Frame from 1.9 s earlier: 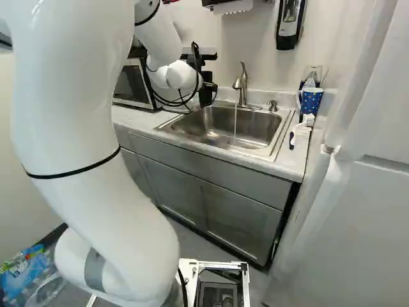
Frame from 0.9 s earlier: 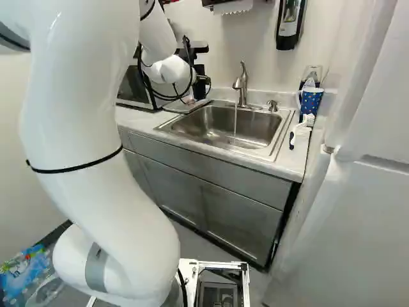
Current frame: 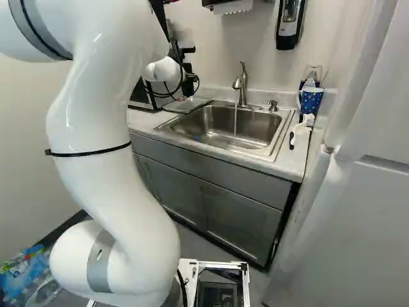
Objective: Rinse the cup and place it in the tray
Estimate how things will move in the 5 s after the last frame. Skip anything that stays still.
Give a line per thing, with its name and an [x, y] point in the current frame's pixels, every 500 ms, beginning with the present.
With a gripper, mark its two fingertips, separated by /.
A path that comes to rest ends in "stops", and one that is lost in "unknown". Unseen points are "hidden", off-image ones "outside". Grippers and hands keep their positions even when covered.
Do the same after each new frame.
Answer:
dark blue cup: [187, 79] [182, 81] [180, 84] [180, 90] [181, 94] stops
black gripper with orange tips: [181, 75]/[196, 77] [177, 77]/[191, 79] [175, 81]/[189, 83] [175, 86]/[189, 88] [174, 90]/[192, 93] [171, 89]/[194, 92] [169, 85]/[194, 87] [168, 80]/[194, 82] [166, 74]/[194, 76] [169, 68]/[197, 69] [176, 62]/[204, 64]

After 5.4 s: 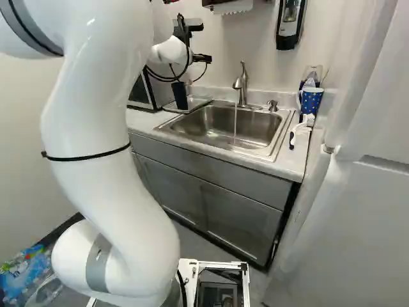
black gripper with orange tips: [182, 58]/[211, 59] [191, 55]/[220, 56] [199, 51]/[229, 52] [207, 48]/[236, 49] [212, 46]/[241, 48] [215, 47]/[243, 48] [217, 47]/[245, 49] [217, 49]/[245, 52] [217, 53]/[244, 56] [216, 56]/[244, 58] [216, 58]/[243, 60]

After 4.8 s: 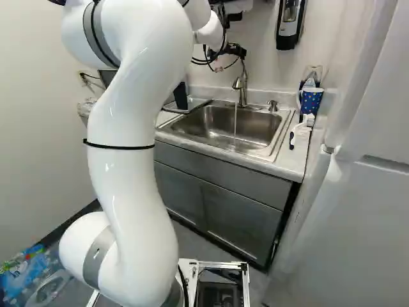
black gripper with orange tips: [216, 58]/[243, 59] [215, 59]/[243, 61] [215, 61]/[243, 62] [213, 61]/[241, 62] [210, 61]/[238, 61] [204, 66]/[234, 68] [197, 72]/[229, 75] [194, 79]/[228, 83] [200, 86]/[232, 89] [205, 93]/[237, 95] [205, 93]/[237, 96]

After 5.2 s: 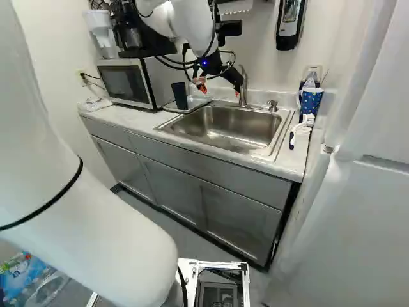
dark blue cup: [180, 96] [183, 95] [183, 94] [177, 93] [175, 92] [181, 91] [188, 89] [195, 87] stops
metal faucet handle: [243, 71] [246, 71] [245, 70] [236, 69] [231, 68] [234, 68] [239, 67] [244, 67] stops

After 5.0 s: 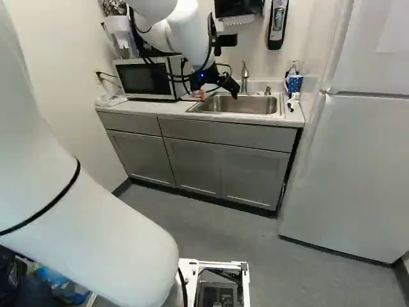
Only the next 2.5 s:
black gripper with orange tips: [203, 100]/[234, 101] [199, 106]/[231, 107] [194, 115]/[226, 116] [187, 124]/[219, 126] [181, 133]/[213, 135] [177, 140]/[209, 142]

